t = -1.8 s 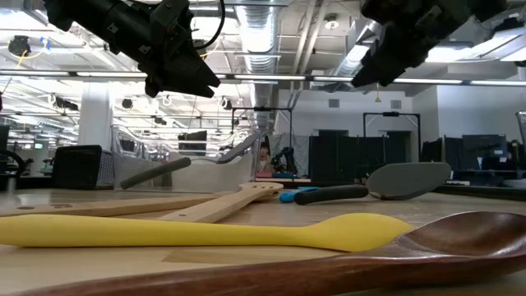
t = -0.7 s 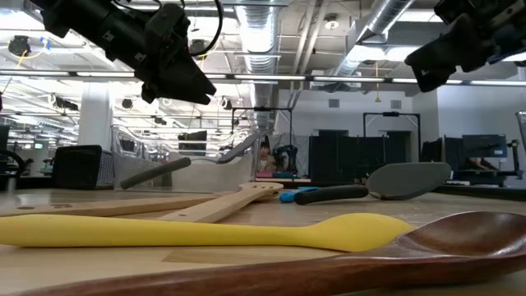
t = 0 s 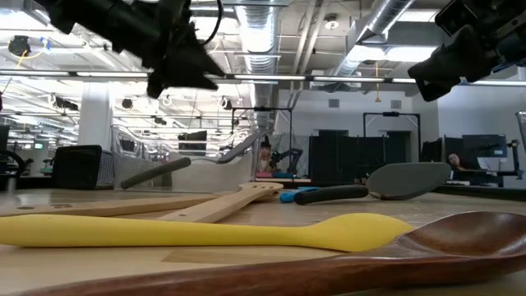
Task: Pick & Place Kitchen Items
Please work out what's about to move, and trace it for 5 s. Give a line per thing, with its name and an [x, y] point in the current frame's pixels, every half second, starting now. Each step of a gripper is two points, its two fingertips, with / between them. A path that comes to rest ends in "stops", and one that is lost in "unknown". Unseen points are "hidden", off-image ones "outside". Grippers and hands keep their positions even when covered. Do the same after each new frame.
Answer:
robot's left gripper: [218, 87]/[223, 77] [237, 43]/[239, 40] outside outside outside outside [309, 59]/[309, 59] [279, 96]/[279, 96] [264, 125]/[264, 125] [345, 69]/[346, 68] outside
robot's right gripper: [409, 72]/[409, 72] [409, 72]/[409, 72] [408, 69]/[408, 69] [408, 69]/[408, 69] [409, 71]/[409, 71] [412, 79]/[412, 79] [414, 84]/[414, 84] [417, 91]/[417, 91] [415, 87]/[415, 87] [416, 88]/[415, 88] [422, 101]/[422, 101]

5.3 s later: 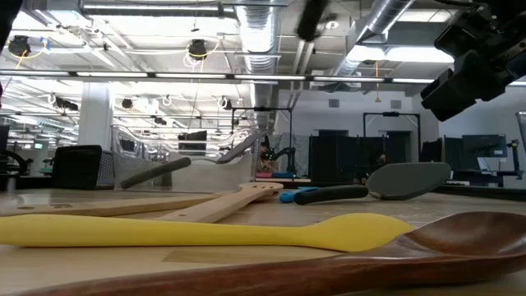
slotted wooden spatula: [228, 203] [228, 203] [228, 203] [228, 203] [228, 203] [233, 205] [232, 205] [232, 138] [256, 56] [272, 45] [276, 45]
blue silicone spoon: [306, 195] [306, 195] [306, 195] [306, 195] [306, 195] [306, 195] [308, 193] [321, 194] stops
robot's left gripper: outside [491, 43]/[492, 42] [291, 151]/[291, 151] [281, 156]/[292, 153] [252, 162]/[279, 159] [231, 214]/[261, 213] [227, 227]/[244, 227] [252, 148]/[261, 145] [264, 56]/[271, 52] [273, 46]/[279, 44] [280, 46]/[285, 44]
robot's right gripper: [423, 104]/[423, 104] [423, 104]/[423, 104] [424, 106]/[424, 106] [425, 108]/[425, 108] [428, 113]/[428, 113] [428, 113]/[428, 113] [428, 114]/[428, 114] [428, 114]/[428, 114] [418, 93]/[418, 93] [378, 28]/[377, 31] [354, 4]/[347, 29]

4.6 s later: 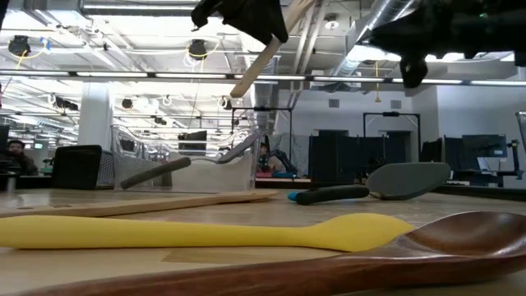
slotted wooden spatula: [275, 43] [276, 46] [276, 49] [277, 53] [284, 60] [344, 52] [416, 39] [488, 23] [486, 18] [483, 14] [485, 14]
robot's left gripper: [277, 43]/[283, 41] [280, 47]/[286, 45] [282, 46]/[288, 44] [282, 49]/[287, 47] [277, 65]/[280, 64] [268, 11]/[270, 9] [233, 38]/[234, 37] [218, 66]/[218, 66] stops
robot's right gripper: [371, 34]/[369, 41] [346, 2]/[340, 28] [300, 4]/[299, 28] [286, 12]/[286, 23] [286, 18]/[286, 20] [320, 21]/[320, 23] [402, 8]/[401, 10] [469, 32]/[469, 34] [482, 30]/[482, 33] [487, 37]/[487, 39] outside

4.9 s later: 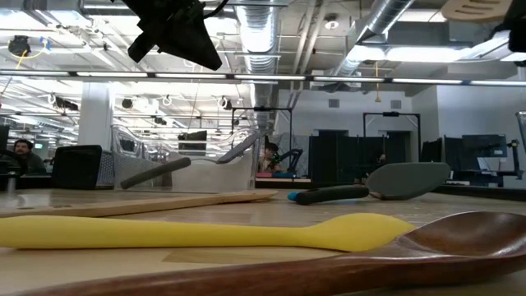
slotted wooden spatula: [482, 10] [501, 30] [517, 51] [518, 74] [517, 94] [514, 104] stops
robot's right gripper: [516, 22]/[515, 25] outside outside outside outside outside outside outside/[460, 10] [457, 8]/[451, 25] [457, 24]/[450, 38] [457, 24]/[450, 38]

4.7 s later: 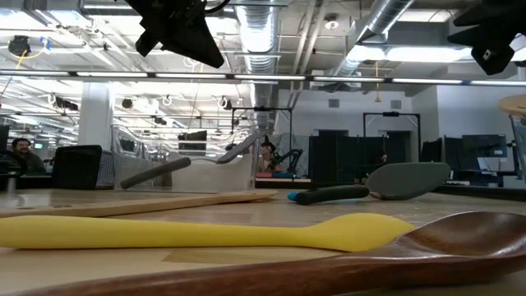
robot's left gripper: [221, 63]/[222, 63] [223, 65]/[223, 65] [226, 76]/[227, 75] [223, 90]/[224, 90] stops
robot's right gripper: [457, 24]/[450, 38] [457, 32]/[451, 45] [458, 36]/[452, 48] [458, 42]/[452, 53] [450, 30]/[446, 42] [437, 38]/[437, 49] [426, 31]/[426, 40] [409, 53]/[412, 59] [386, 76]/[389, 81] [391, 112]/[396, 117] [412, 141]/[415, 147]

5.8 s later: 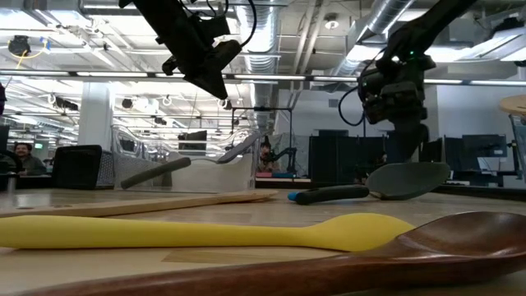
grey round turner with black handle: [383, 185] [383, 185] [383, 185] [381, 184] [368, 146] [355, 108] [344, 82] [331, 81] [308, 87] [300, 79] [298, 77]
robot's left gripper: [225, 97]/[226, 97] [212, 116]/[213, 116] [214, 115]/[214, 115] [214, 115]/[215, 115] [214, 115]/[215, 115] [214, 113]/[214, 113] [211, 108]/[212, 109] [225, 85]/[226, 85] [248, 54]/[248, 54] [269, 66]/[269, 65] [272, 67]/[273, 65]
robot's right gripper: [400, 151]/[403, 159] [400, 157]/[405, 167] [399, 164]/[403, 178] [400, 175]/[401, 184] [408, 173]/[408, 173] [382, 110]/[382, 110] [364, 75]/[364, 75] [352, 75]/[352, 75] [327, 78]/[327, 78] [323, 73]/[323, 73] [322, 72]/[322, 72]

